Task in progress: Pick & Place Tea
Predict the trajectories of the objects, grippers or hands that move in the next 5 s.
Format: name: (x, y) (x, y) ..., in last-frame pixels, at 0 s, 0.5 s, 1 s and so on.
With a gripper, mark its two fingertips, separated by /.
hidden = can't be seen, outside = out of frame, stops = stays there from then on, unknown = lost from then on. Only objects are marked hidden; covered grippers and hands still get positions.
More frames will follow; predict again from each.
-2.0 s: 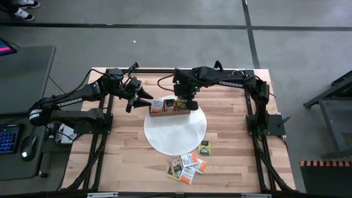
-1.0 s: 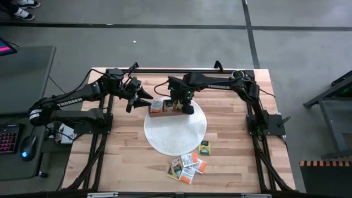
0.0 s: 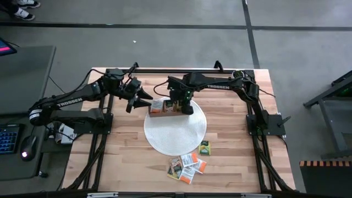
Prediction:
green tea bag: (205, 148) (205, 148) (205, 148) (205, 148) (205, 148) (205, 148) (205, 148) (205, 148) (205, 148) hidden (197, 135)
robot's right gripper: (181, 105)/(181, 103) (185, 106)/(186, 100) (203, 125)/(204, 118) (208, 146)/(209, 139) (207, 148)/(208, 141) (207, 148)/(208, 141) (207, 147)/(209, 141) (207, 146)/(208, 144) (208, 144)/(208, 144) (215, 146)/(215, 146) (205, 134)/(205, 134)

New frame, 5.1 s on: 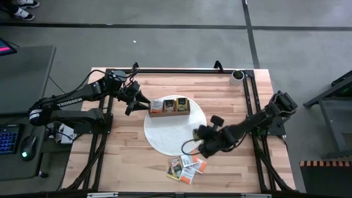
green tea bag: (197, 135) (187, 114) (179, 101) (179, 102) (180, 103) stops
robot's left gripper: (150, 103)/(149, 108) (150, 103)/(149, 108) (150, 103)/(149, 108) (150, 103)/(149, 109) (150, 103)/(149, 109) (150, 103)/(149, 109) (150, 103)/(149, 109) (150, 103)/(149, 109) (148, 105)/(146, 110) (141, 111)/(139, 116) (139, 111)/(137, 116)
robot's right gripper: (202, 130)/(202, 130) (192, 106)/(192, 106) (183, 97)/(183, 97) (183, 100)/(183, 100) (184, 99)/(184, 99) (184, 101)/(184, 101) (183, 104)/(184, 103) (182, 105)/(185, 100) (188, 103)/(191, 97) (203, 119)/(207, 114) (204, 140)/(207, 136)

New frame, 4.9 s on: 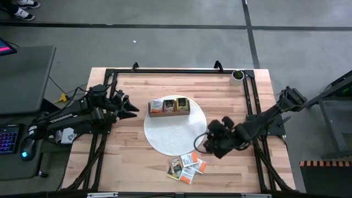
robot's right gripper: (206, 133)/(209, 129) (199, 155)/(200, 150) (202, 151)/(201, 146) (202, 155)/(200, 150) (199, 156)/(196, 152) (198, 158)/(195, 154) (197, 159)/(194, 155) (195, 158)/(192, 155) (194, 158)/(191, 155) (193, 158)/(192, 156) (186, 163)/(185, 159)

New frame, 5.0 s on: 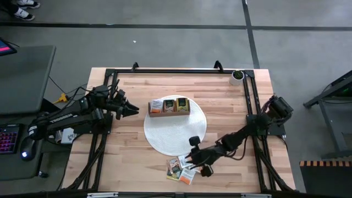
orange and white tea bag: (197, 166) (198, 166) (198, 166) (198, 167) (198, 165) (198, 153) (198, 138) (188, 116) (176, 96) (174, 91) (175, 89)
robot's left gripper: (139, 110)/(139, 113) (139, 112)/(138, 115) (139, 112)/(138, 115) (139, 112)/(138, 115) (139, 112)/(138, 115) (139, 112)/(138, 115) (139, 112)/(138, 115) (140, 106)/(139, 109) (143, 96)/(141, 100) (156, 89)/(155, 95) (166, 83)/(165, 90)
robot's right gripper: (186, 163)/(185, 159) (197, 176)/(197, 169) (201, 170)/(203, 161) (200, 169)/(202, 160) (201, 164)/(202, 161) (204, 163)/(204, 163) (215, 149)/(215, 149) (187, 117)/(187, 117) (177, 96)/(177, 96) (176, 93)/(176, 93) (177, 91)/(177, 91)

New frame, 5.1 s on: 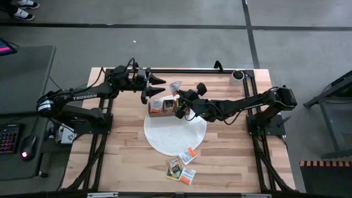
orange and white tea bag: (175, 89) (175, 87) (175, 87) (175, 87) (175, 87) (174, 89) (173, 93) (171, 99) (166, 102) (160, 104) (157, 105)
robot's left gripper: (166, 82)/(165, 89) (169, 81)/(169, 88) (174, 79)/(174, 85) (176, 81)/(176, 88) (176, 82)/(176, 85) (176, 85)/(176, 85) (175, 90)/(175, 90) (173, 96)/(173, 96) (164, 99)/(164, 99) (159, 103)/(159, 103) (157, 104)/(157, 104)
robot's right gripper: (178, 90)/(178, 90) (177, 89)/(177, 89) (177, 89)/(177, 89) (177, 89)/(177, 89) (177, 89)/(177, 89) (176, 91)/(176, 91) (179, 92)/(183, 87) (174, 100)/(177, 95) (176, 105)/(178, 100) stops

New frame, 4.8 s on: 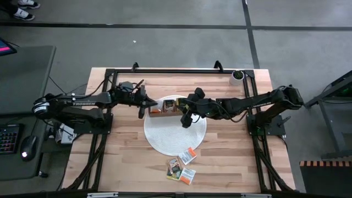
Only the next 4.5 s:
robot's right gripper: (176, 105)/(178, 101) (175, 106)/(177, 102) (175, 107)/(177, 102) (175, 107)/(177, 102) (177, 110)/(180, 106) (190, 138)/(190, 132) (193, 155)/(191, 150) (192, 160)/(189, 149) stops

